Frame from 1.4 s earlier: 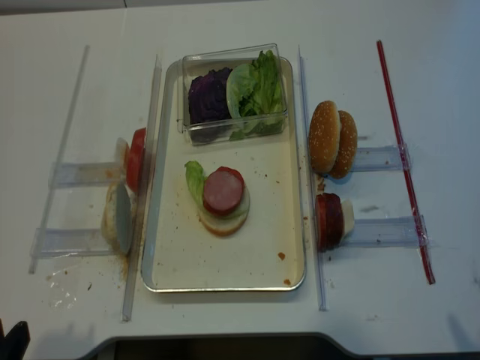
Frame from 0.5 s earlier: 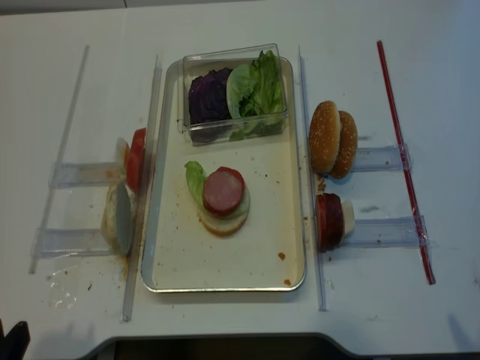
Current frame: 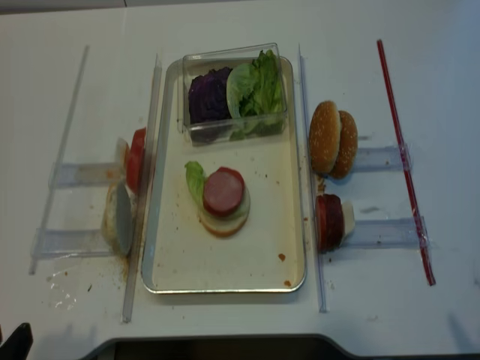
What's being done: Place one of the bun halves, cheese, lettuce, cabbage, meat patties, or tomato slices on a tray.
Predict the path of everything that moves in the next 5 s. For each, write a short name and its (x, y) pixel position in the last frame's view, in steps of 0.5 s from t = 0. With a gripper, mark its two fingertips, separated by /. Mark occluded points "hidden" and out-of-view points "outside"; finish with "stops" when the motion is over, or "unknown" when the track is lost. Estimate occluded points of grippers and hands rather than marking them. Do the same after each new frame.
purple cabbage leaf: (209, 99) (209, 99) (209, 99) (209, 99) (209, 99) (208, 99) (207, 101) (205, 100) (204, 98) (208, 80) (209, 64)
black robot gripper: (0, 325)/(27, 323) (23, 237)/(58, 238) (45, 150)/(89, 153) (95, 71)/(140, 79) (145, 75)/(183, 84) (180, 84)/(215, 93) (192, 105)/(222, 111) (194, 106)/(218, 111) (200, 103)/(211, 106) (203, 84)/(212, 86) (203, 67)/(212, 69)

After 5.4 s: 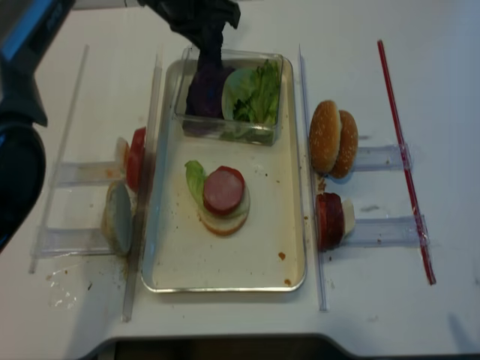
purple cabbage leaf: (209, 47) (200, 85) (198, 119) (204, 148) (210, 177) (215, 194) (216, 193) stops
black robot gripper: (203, 47)/(213, 49) (195, 79)/(206, 82) (194, 109)/(204, 113) (201, 138)/(211, 141) (207, 166)/(217, 169) (210, 182)/(224, 186) (207, 176)/(230, 183) (204, 167)/(236, 178) (189, 143)/(224, 157) (138, 110)/(176, 119) (61, 84)/(102, 85)

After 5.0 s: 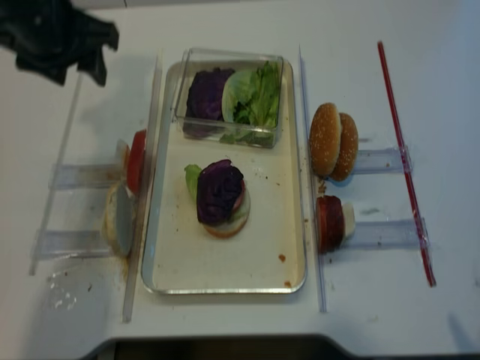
black robot gripper: (61, 84)/(102, 85) (38, 95)/(81, 95) (13, 176)/(49, 168) (2, 263)/(26, 253) (0, 312)/(21, 303) (0, 334)/(22, 323) (0, 337)/(22, 328) (0, 328)/(21, 323) stops

